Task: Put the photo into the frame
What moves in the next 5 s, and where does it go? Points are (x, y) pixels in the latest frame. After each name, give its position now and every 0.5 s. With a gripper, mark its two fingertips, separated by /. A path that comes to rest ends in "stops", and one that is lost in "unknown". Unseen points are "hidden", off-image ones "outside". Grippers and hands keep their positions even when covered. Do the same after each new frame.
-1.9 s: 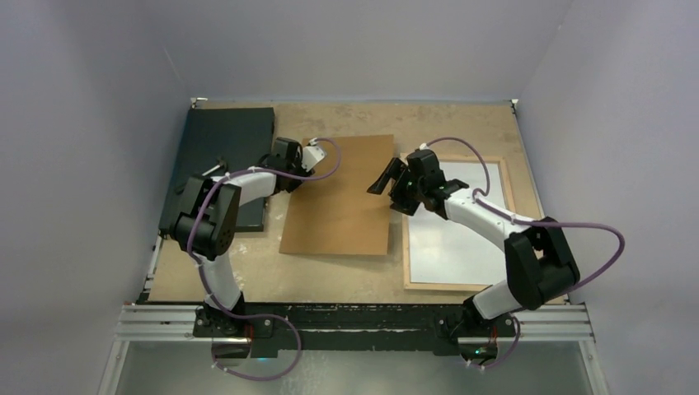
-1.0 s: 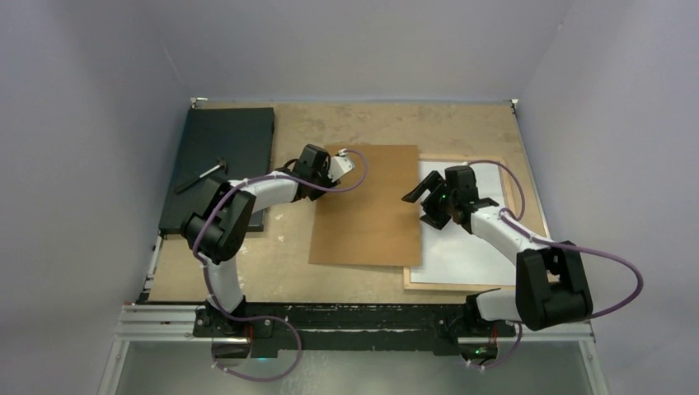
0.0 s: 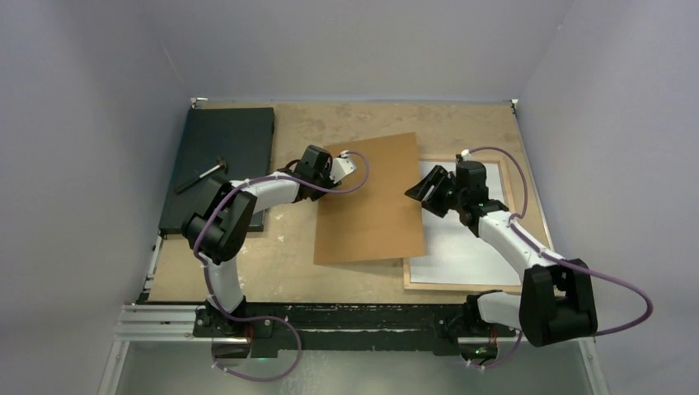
brown backing board: (370, 199) (368, 180) (365, 162) (356, 156) (346, 159) (342, 163) (337, 164) (333, 166) (332, 170) (326, 166) (345, 135)
robot's left gripper: (316, 183)/(322, 193) (319, 189)/(326, 202) (318, 151)/(324, 177) (333, 192)/(332, 218) (331, 176)/(331, 178) (329, 178)/(329, 180) (321, 177)/(321, 179) (314, 180)/(314, 182) (315, 183)/(315, 185) (312, 139)/(321, 172) (304, 119)/(325, 156)
robot's right gripper: (404, 193)/(416, 203) (396, 195)/(396, 195) (395, 167)/(395, 167) (384, 149)/(384, 149) (377, 148)/(378, 151) (372, 154)/(389, 170) (401, 168)/(425, 157) (393, 192)/(407, 162) (370, 198)/(375, 176) (370, 176)/(370, 176) (363, 131)/(363, 131)

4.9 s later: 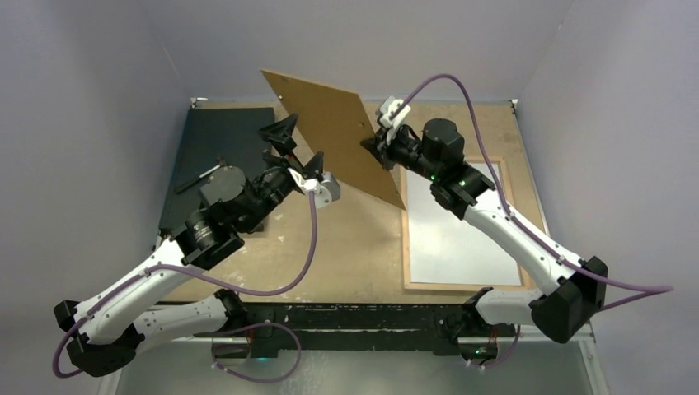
brown backing board: (336, 136) (398, 124) (442, 119) (484, 117) (486, 122) (488, 127) (484, 131) (472, 133) (445, 138) (402, 153) (372, 181)
wooden picture frame: (461, 223) (461, 223) (461, 223) (461, 223) (461, 223) (461, 223) (461, 223) (433, 220) (387, 212) (361, 209) (357, 207)
robot's left gripper: (300, 114)/(323, 151) (355, 163)/(362, 200) (355, 170)/(375, 191) (373, 193)/(392, 206) (400, 192)/(415, 203) (400, 194)/(411, 202) (400, 197)/(408, 203) (383, 191)/(389, 194) (339, 178)/(343, 180) (309, 181)/(313, 181) (285, 147)/(302, 148)
robot's right gripper: (362, 139)/(362, 139) (417, 90)/(417, 90) (470, 85)/(470, 85) (509, 94)/(509, 94) (515, 102)/(515, 102) (516, 105)/(516, 105) (511, 108)/(511, 108) (503, 108)/(503, 108) (474, 110)/(474, 110) (427, 117)/(427, 117) (406, 147)/(406, 147)

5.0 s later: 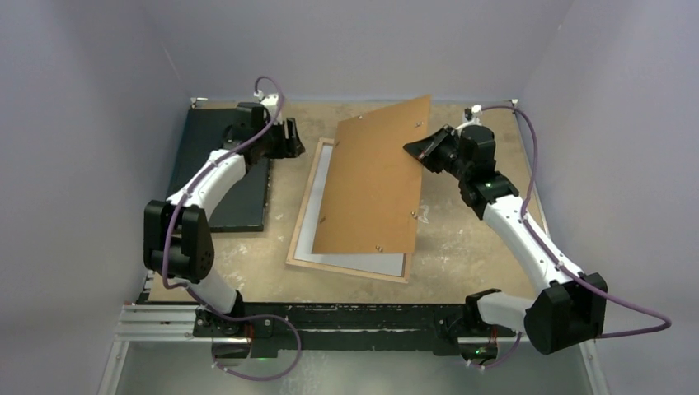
brown backing board: (372, 181) (365, 187) (360, 196) (359, 197) (359, 199) (358, 199) (359, 198) (359, 198) (358, 199) (356, 202) (357, 205)
robot's left gripper: (286, 150)/(304, 150) (277, 180)/(285, 185) (280, 200)/(286, 205) (290, 207)/(293, 211) (290, 209)/(292, 211) (292, 210)/(293, 212) (294, 211)/(295, 212) (297, 212)/(298, 213) stops
robot's right gripper: (406, 146)/(406, 146) (400, 154)/(400, 154) (393, 168)/(393, 168) (392, 165)/(392, 165) (392, 170)/(392, 170) (392, 169)/(392, 169) (394, 170)/(394, 170) (395, 169)/(395, 169) (390, 172)/(390, 172) (387, 174)/(402, 182) (386, 176)/(414, 182)

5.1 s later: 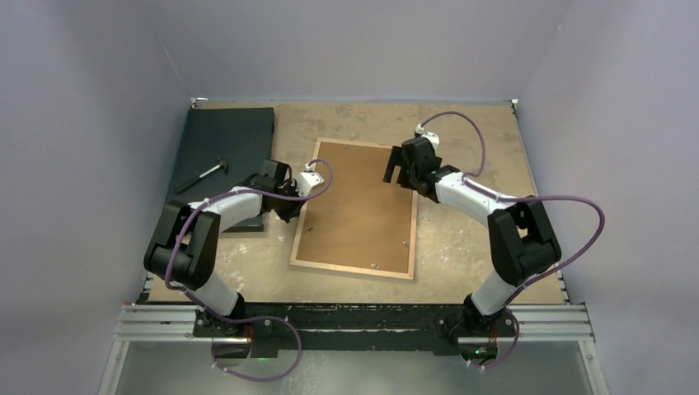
brown backing board: (357, 206) (357, 206) (361, 207) (371, 209) stops
wooden picture frame: (357, 207) (357, 207) (361, 207) (371, 209) stops
robot's left gripper: (299, 214)/(300, 215) (299, 214)/(300, 215) (304, 215)/(305, 215) (314, 223)/(315, 224) (309, 208)/(310, 209) (315, 209)/(319, 210) stops
robot's right gripper: (388, 176)/(417, 182) (393, 176)/(416, 180) (386, 186)/(387, 186) (356, 215)/(363, 216) (328, 237)/(340, 238) (324, 243)/(335, 243) (321, 238)/(331, 238) (318, 236)/(327, 236) (312, 237)/(320, 237) (314, 232)/(324, 230) (322, 244)/(332, 242)

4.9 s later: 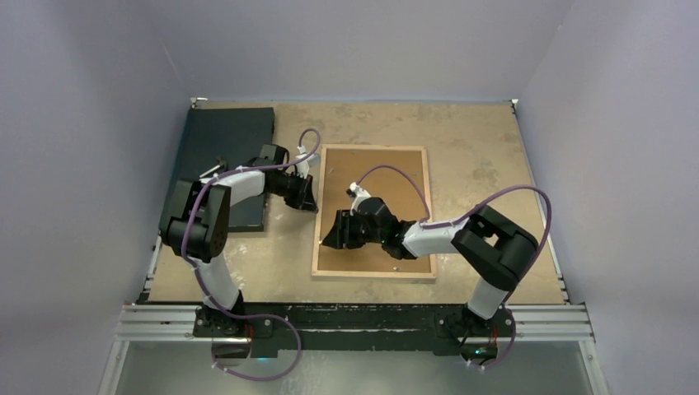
robot's left gripper: (317, 210)/(318, 210) (317, 210)/(318, 210) (317, 210)/(318, 210) (317, 210)/(318, 210) (312, 171)/(318, 173) (319, 179)/(321, 179) stops
robot's right gripper: (323, 242)/(333, 241) (317, 246)/(326, 245) (312, 243)/(321, 242) (311, 242)/(320, 241) (338, 167)/(358, 170) (332, 174)/(347, 177) (322, 167)/(336, 171) (318, 167)/(332, 172) (317, 166)/(330, 171) (324, 165)/(338, 169) (321, 163)/(335, 167)

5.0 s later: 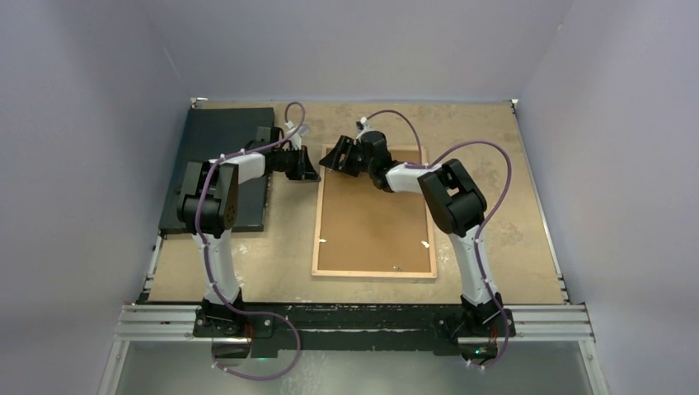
brown backing board: (374, 210) (374, 210) (374, 210) (374, 210) (374, 210) (382, 212) (390, 211) (393, 212) (387, 214) stops
wooden picture frame: (374, 210) (374, 210) (374, 210) (374, 210) (374, 210) (382, 212) (390, 211) (393, 212) (387, 214) stops
robot's left gripper: (320, 179)/(320, 179) (320, 179)/(320, 179) (319, 179)/(320, 179) (319, 179)/(320, 179) (307, 193)/(308, 193) (323, 219)/(323, 220) (334, 229)/(335, 230) (364, 259)/(364, 260) (337, 205)/(339, 208) (307, 203)/(308, 204) (308, 209)/(309, 209)
robot's right gripper: (321, 163)/(334, 167) (318, 164)/(329, 168) (314, 166)/(324, 168) (313, 165)/(324, 166) (382, 115)/(402, 124) (412, 151)/(433, 166) (389, 136)/(411, 147) (343, 142)/(363, 147) (347, 142)/(369, 146) (357, 145)/(381, 154) (315, 203)/(337, 213)

